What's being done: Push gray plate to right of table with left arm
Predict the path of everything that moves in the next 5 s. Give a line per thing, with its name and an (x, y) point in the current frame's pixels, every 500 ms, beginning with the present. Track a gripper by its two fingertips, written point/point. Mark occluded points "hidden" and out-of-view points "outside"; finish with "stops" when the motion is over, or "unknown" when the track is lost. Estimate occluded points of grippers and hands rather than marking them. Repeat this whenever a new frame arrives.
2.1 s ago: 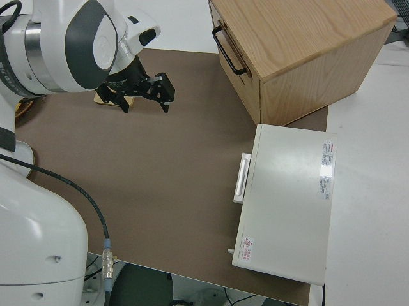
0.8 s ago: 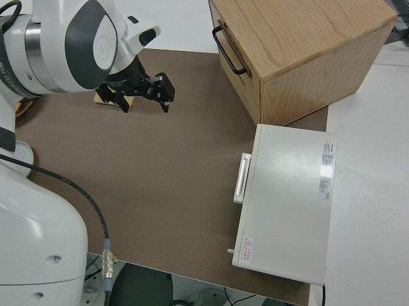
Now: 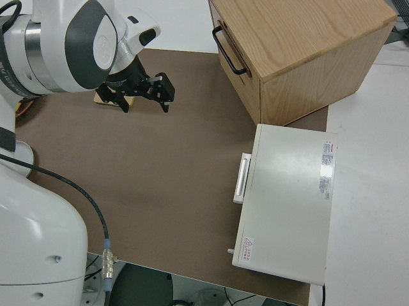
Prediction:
gray plate: (12, 161) (12, 161) (12, 161) (12, 161) (13, 162) (13, 162) (17, 162) (26, 162) (35, 162) (46, 164) (63, 168)
left gripper: outside outside outside outside outside outside outside outside outside (25, 165)/(4, 169) (42, 170)/(16, 174)

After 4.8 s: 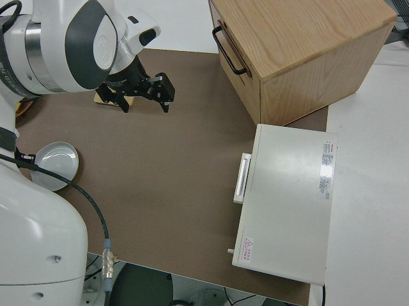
gray plate: (55, 166) (74, 170) (94, 174) (110, 175) (126, 177) (132, 177) stops
left gripper: (34, 167)/(9, 171) (53, 173)/(27, 177) (72, 180)/(44, 182) (89, 184)/(60, 187) (106, 188)/(76, 191) (111, 189)/(83, 192) (115, 187)/(87, 191) (117, 183)/(91, 190) (110, 175)/(83, 183) (87, 160)/(60, 165) outside

